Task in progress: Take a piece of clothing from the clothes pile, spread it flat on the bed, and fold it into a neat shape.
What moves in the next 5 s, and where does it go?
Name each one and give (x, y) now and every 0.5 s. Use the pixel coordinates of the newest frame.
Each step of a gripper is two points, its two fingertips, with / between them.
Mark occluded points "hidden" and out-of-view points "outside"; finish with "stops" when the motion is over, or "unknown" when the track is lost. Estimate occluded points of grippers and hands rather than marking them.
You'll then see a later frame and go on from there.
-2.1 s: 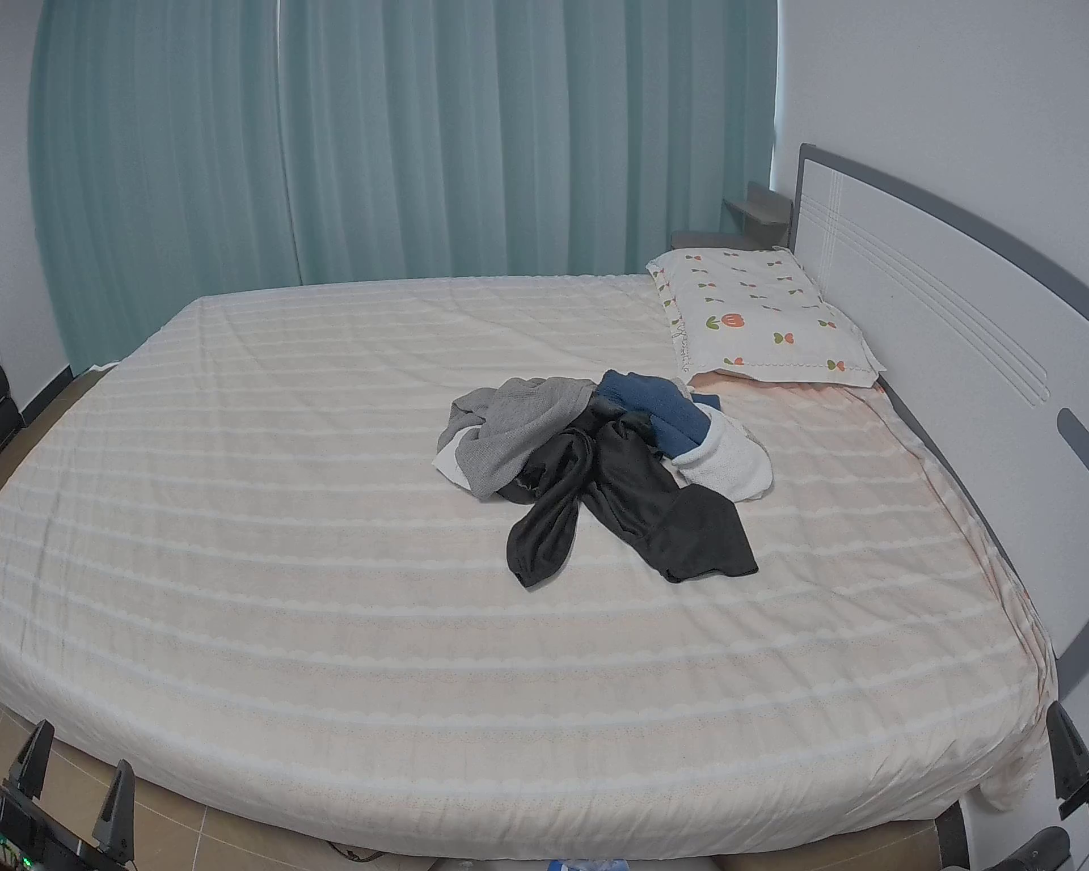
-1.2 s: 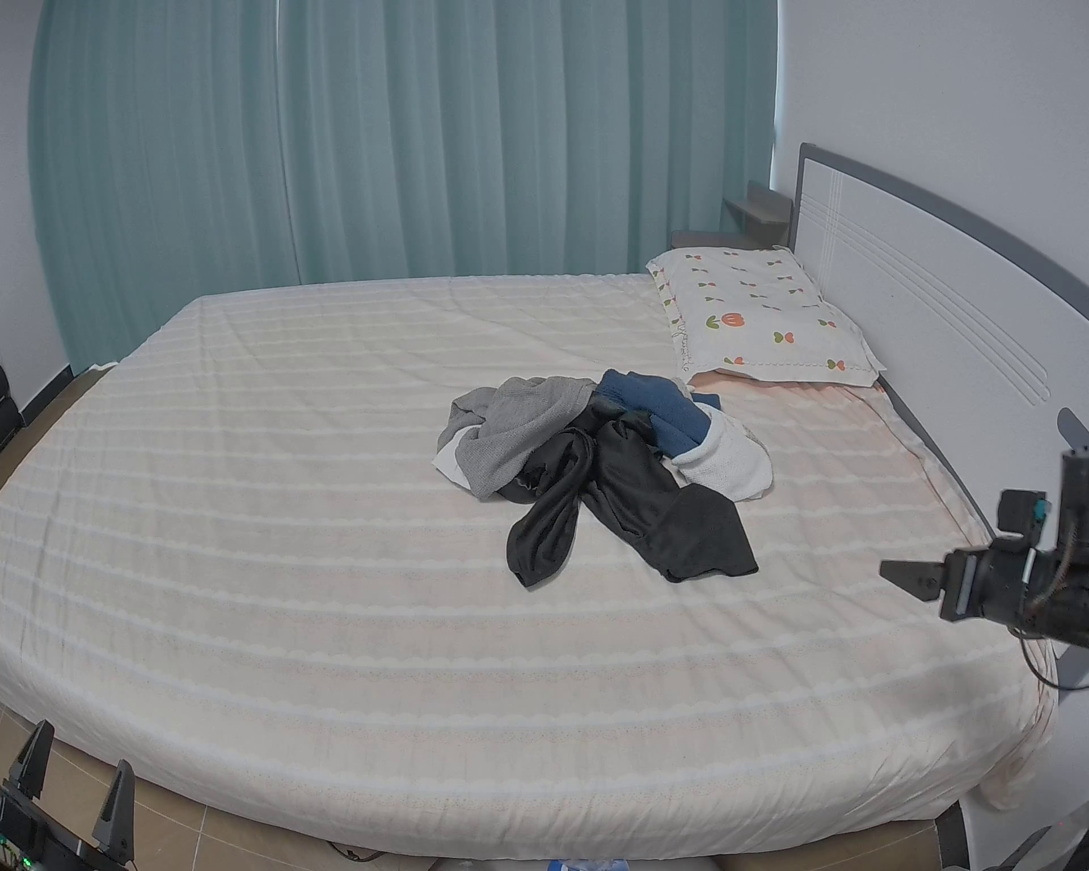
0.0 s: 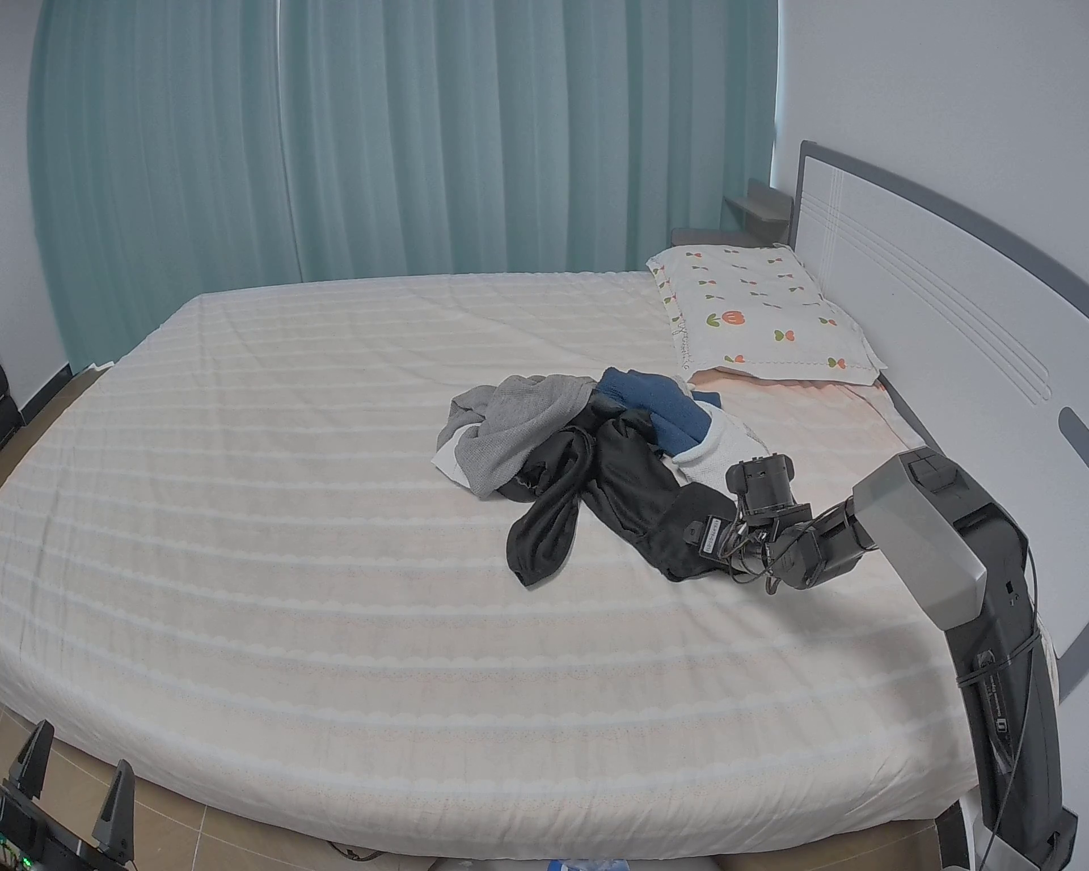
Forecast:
black T-shirt: (624, 498) (624, 497) (623, 498) (622, 502) (646, 516) (670, 518) (694, 502) (713, 483) stops
robot's left gripper: (51, 725)/(126, 764) (52, 725)/(126, 764) (52, 725)/(126, 764) (52, 725)/(127, 764) (48, 721)/(121, 759) (48, 627)/(117, 667) (206, 579)/(288, 610) (432, 601)/(524, 623) (501, 612)/(585, 627) (528, 593)/(606, 602) (552, 570)/(558, 569)
robot's right gripper: (691, 527)/(751, 547) (707, 538)/(726, 544) (721, 547)/(725, 548) (726, 524)/(730, 526) (767, 465)/(771, 468) (800, 429)/(803, 432) (819, 356)/(822, 360) (813, 286)/(816, 291) (809, 271)/(812, 276) (810, 266)/(812, 271) (813, 281)/(816, 286)

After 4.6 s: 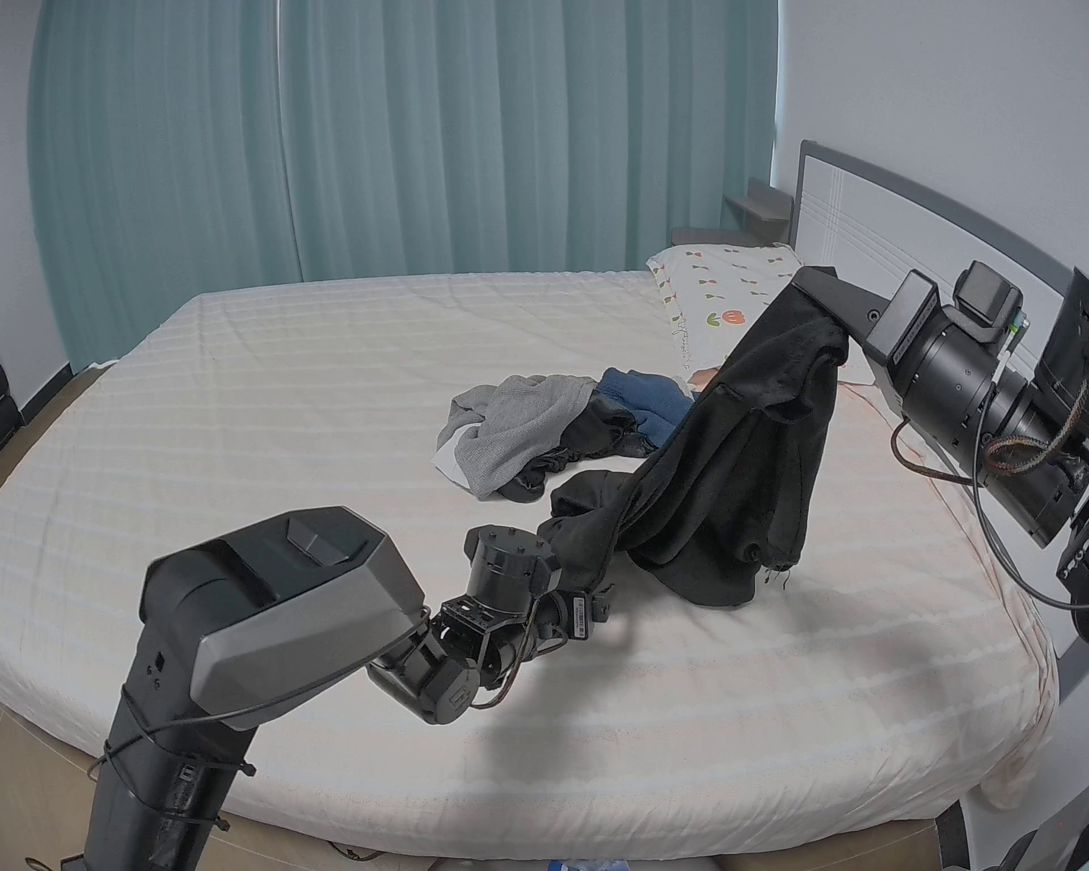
black T-shirt: (718, 475) (708, 476) (697, 477) (677, 496) (627, 568) (617, 566) (625, 565) (647, 564) (655, 562) (655, 559) (654, 550)
robot's left gripper: (531, 583)/(608, 589) (544, 570)/(549, 569) (502, 423)/(508, 420) (469, 442)/(475, 438) (460, 550)/(465, 546) (447, 552)/(452, 548) (433, 540)/(438, 536) (430, 533)/(434, 529) (426, 525)/(431, 521) (418, 516)/(422, 512) (410, 506)/(414, 502)
robot's right gripper: (810, 265)/(813, 270) (812, 290)/(815, 295) (818, 179)/(821, 185) (804, 312)/(807, 316) (775, 453)/(778, 456) (779, 469)/(782, 473) (799, 466)/(802, 469) (798, 453)/(802, 457) (796, 448)/(799, 452) (791, 431)/(794, 435) (780, 404)/(783, 408)

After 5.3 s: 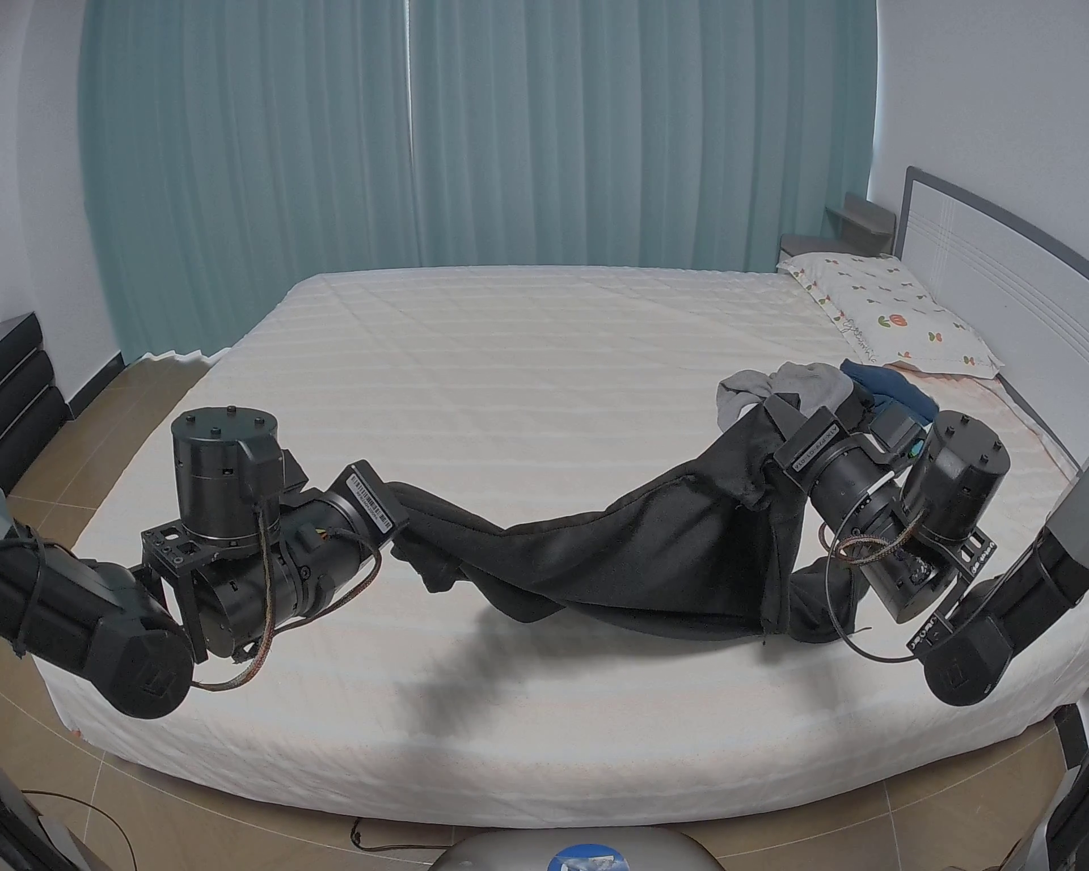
black T-shirt: (653, 544) (656, 561) (657, 552) (657, 487) (643, 472) (621, 529) (610, 597) (604, 631) stops
robot's left gripper: (405, 502)/(409, 498) (416, 524)/(421, 520) (393, 541)/(398, 538) (324, 385)/(329, 378) (365, 367)/(370, 361) (427, 389)/(431, 384) (452, 444)/(456, 440) (438, 506)/(479, 459) (387, 497)/(428, 445) (385, 555)/(433, 510) (374, 569)/(420, 514)
robot's right gripper: (777, 394)/(780, 397) (790, 413)/(793, 416) (851, 407)/(854, 411) (986, 133)/(988, 140) (880, 184)/(884, 189) (795, 255)/(798, 259) (756, 347)/(759, 350) (725, 409)/(772, 443) (766, 404)/(811, 444) (769, 448)/(816, 485) (772, 489)/(820, 527)

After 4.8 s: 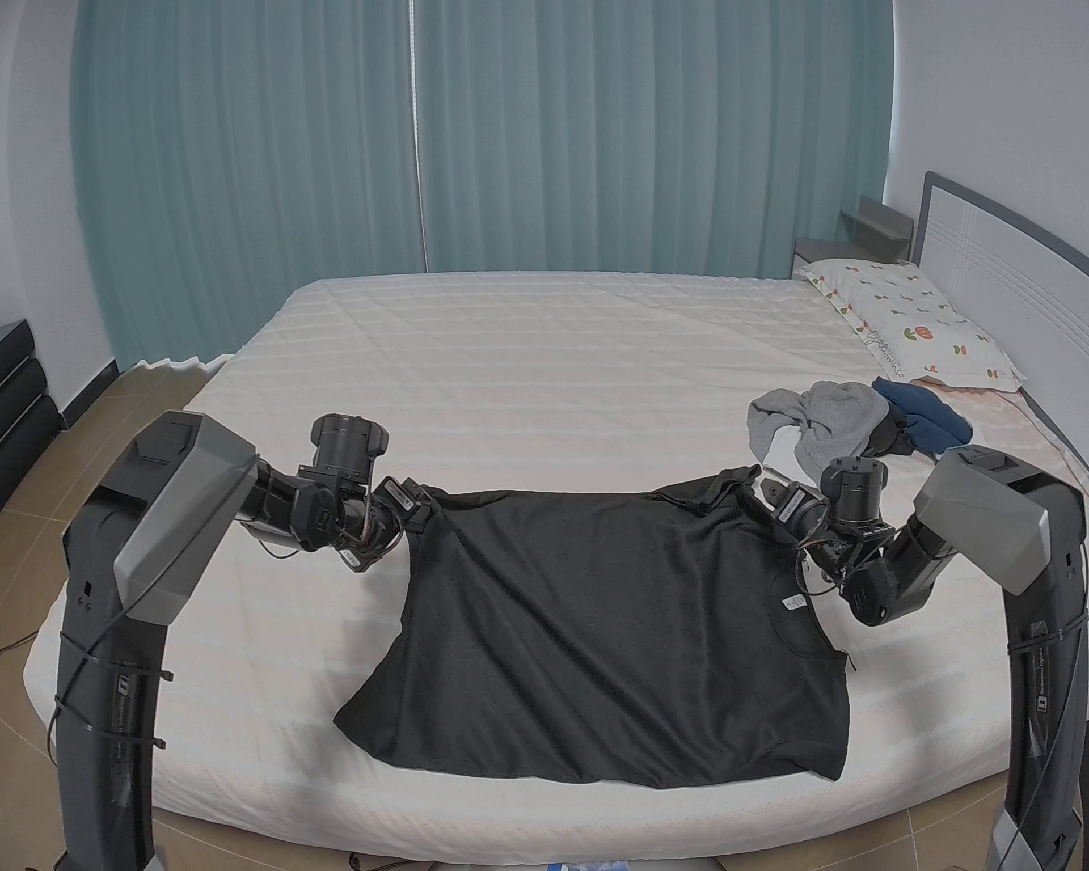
black T-shirt: (601, 635) (601, 635) (601, 635) (600, 613) (598, 593) (597, 588) (576, 589) (555, 598) stops
robot's left gripper: (381, 556)/(428, 504) (355, 616)/(402, 558) (341, 665)/(391, 608) (339, 691)/(390, 636) (349, 695)/(398, 637) (364, 691)/(409, 628) (366, 691)/(413, 629) (303, 659)/(356, 607) (295, 684)/(347, 636) (300, 682)/(350, 635) (306, 665)/(309, 662)
robot's right gripper: (769, 477)/(818, 513) (781, 534)/(828, 575) (792, 594)/(837, 635) (792, 609)/(832, 653) (794, 609)/(833, 654) (793, 609)/(832, 654) (792, 606)/(830, 651) (788, 612)/(827, 656) (785, 622)/(825, 664) stops

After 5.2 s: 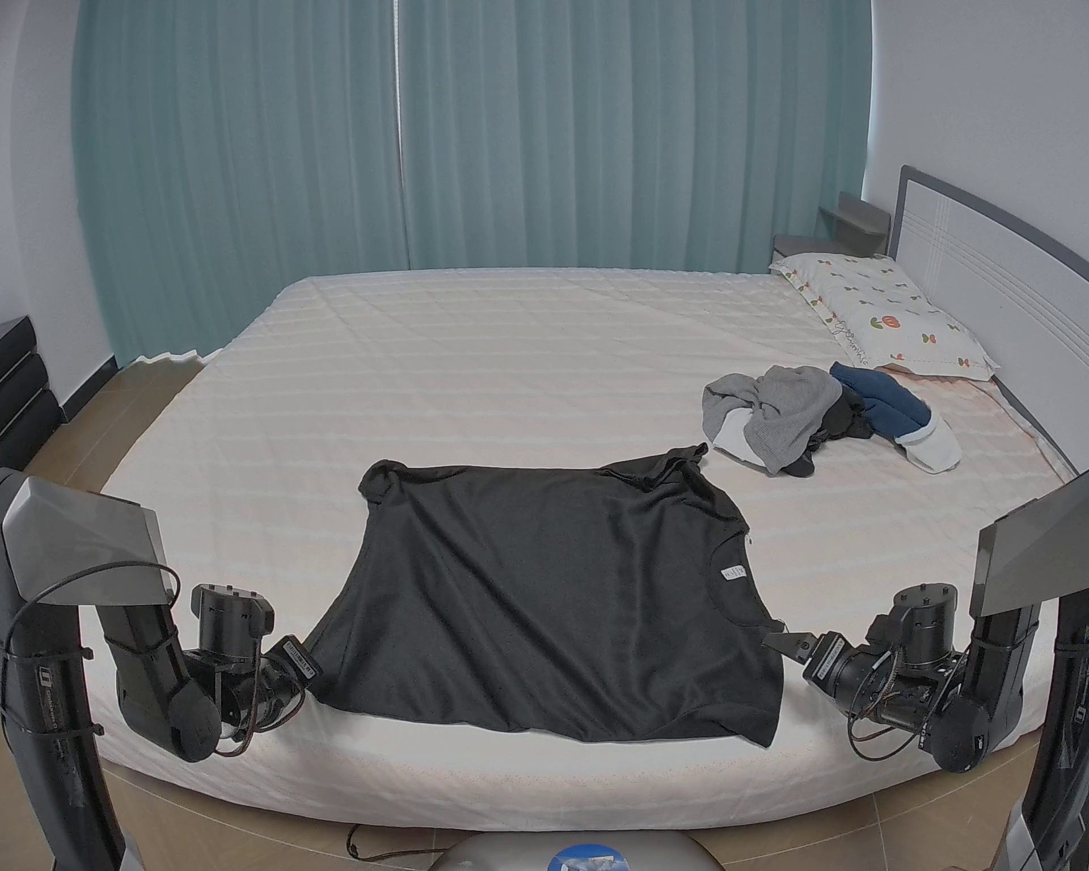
black T-shirt: (550, 602) (546, 602) (546, 599) (546, 596) (542, 576) stops
robot's left gripper: (301, 671)/(304, 668) (288, 676)/(291, 673) (290, 677)/(293, 674) (288, 672)/(290, 669) (280, 643)/(283, 640) (283, 645)/(285, 642) stops
robot's right gripper: (771, 632)/(813, 672) (748, 634)/(795, 670) (750, 642)/(773, 657) (757, 611)/(759, 613) (737, 504)/(740, 506) (715, 486)/(718, 489) (688, 487)/(736, 522) (704, 551)/(755, 576) (709, 607)/(759, 620) (698, 624)/(737, 633) (741, 640)/(744, 641)

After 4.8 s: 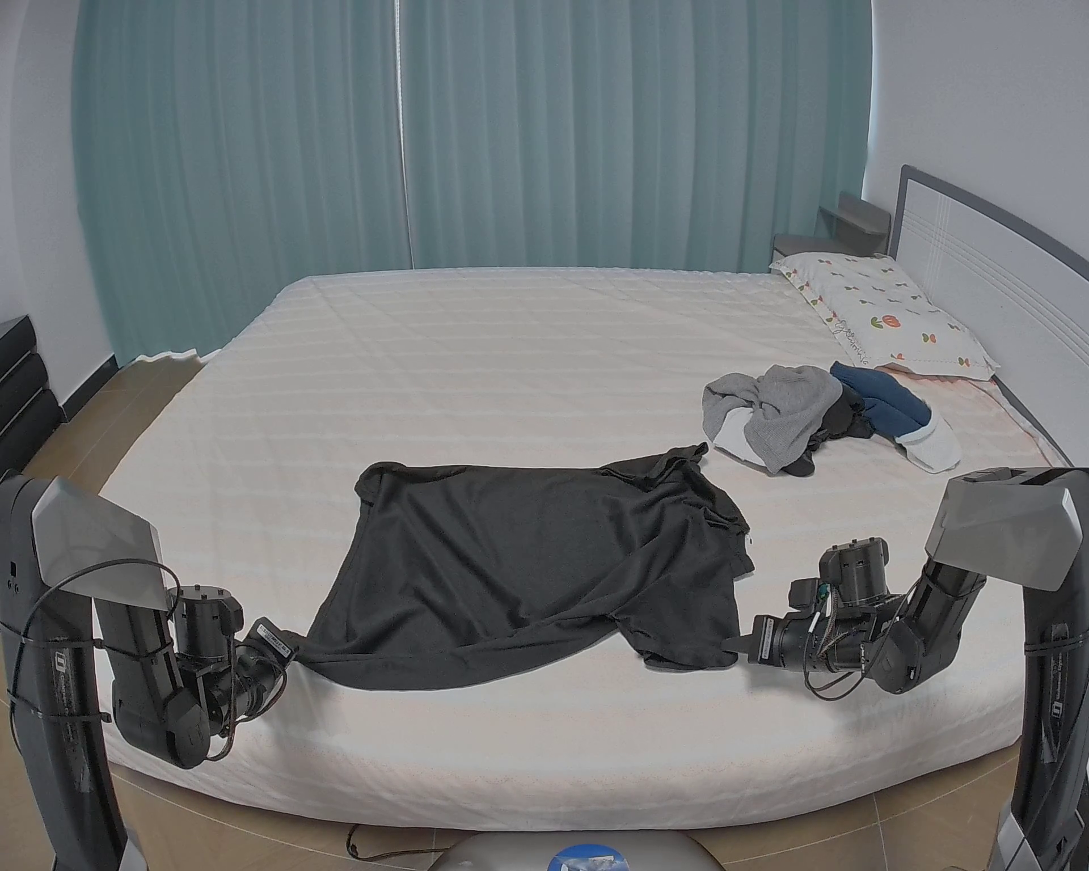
black T-shirt: (534, 568) (538, 585) (541, 605) (544, 631) (547, 639) (549, 641) (550, 643) (550, 643) (550, 643) (551, 665) (555, 669)
robot's left gripper: (285, 648)/(287, 645) (288, 677)/(291, 674) (271, 716)/(275, 715) (258, 747)/(263, 746) (258, 750)/(262, 749) (259, 751)/(263, 751) (261, 755)/(265, 754) (228, 756)/(300, 748) (235, 713)/(299, 689) (249, 723)/(314, 701) (250, 721)/(313, 698)
robot's right gripper: (726, 636)/(728, 637) (766, 663)/(769, 664) (800, 710)/(803, 710) (810, 775)/(813, 775) (801, 822)/(804, 821) (784, 838)/(789, 836) (752, 780)/(816, 763) (755, 659)/(806, 682) (776, 619)/(806, 668) (772, 632)/(803, 680) (769, 634)/(801, 682)

